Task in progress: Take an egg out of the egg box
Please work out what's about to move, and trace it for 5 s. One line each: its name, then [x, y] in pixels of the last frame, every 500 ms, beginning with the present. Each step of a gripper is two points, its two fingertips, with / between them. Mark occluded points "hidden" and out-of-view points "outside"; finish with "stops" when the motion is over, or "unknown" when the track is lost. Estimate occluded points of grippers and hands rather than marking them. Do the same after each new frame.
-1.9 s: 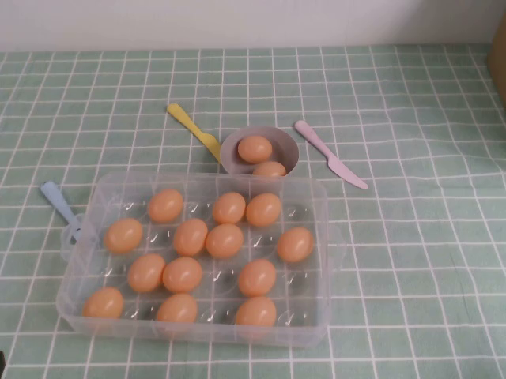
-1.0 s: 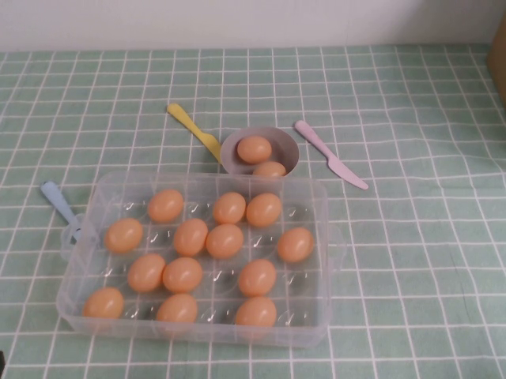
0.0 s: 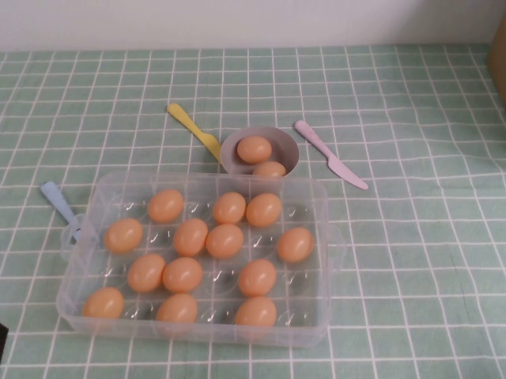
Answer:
robot's left gripper: outside outside [28, 303]/[28, 303] [72, 274]/[72, 274] [125, 270]/[125, 270] [122, 256]/[148, 273] [125, 255]/[148, 274] [134, 259]/[152, 277] [132, 257]/[152, 279] [133, 262]/[154, 284] [134, 264]/[156, 285]

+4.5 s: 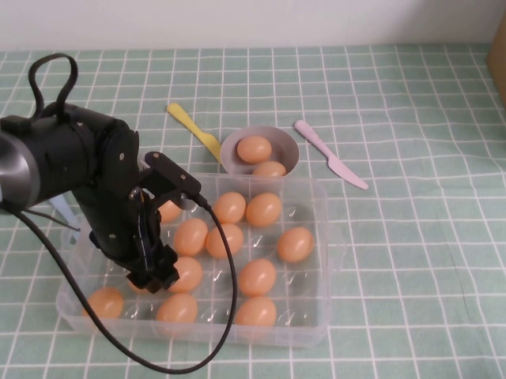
brown egg: [146, 272] [146, 273] [146, 273] [146, 273] [164, 223] [182, 173] [222, 158] [246, 149] [241, 159] stops
robot's left gripper: [133, 262]/[154, 284] [134, 264]/[156, 285] [139, 264]/[160, 283] [140, 266]/[159, 283] [128, 256]/[149, 274] [172, 167]/[194, 181] [226, 125]/[245, 138] [233, 138]/[251, 151] [232, 139]/[251, 155] [228, 118]/[253, 136] [195, 127]/[195, 128]

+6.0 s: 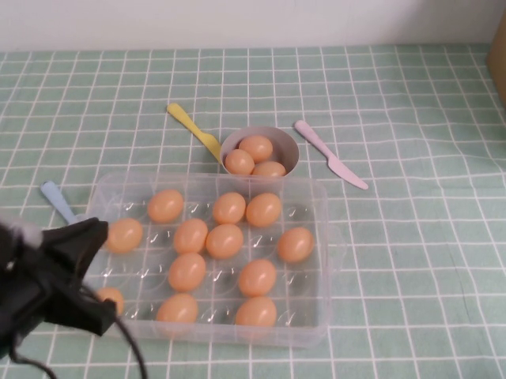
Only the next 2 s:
robot's left gripper: [100, 229]/[100, 229] outside outside outside outside

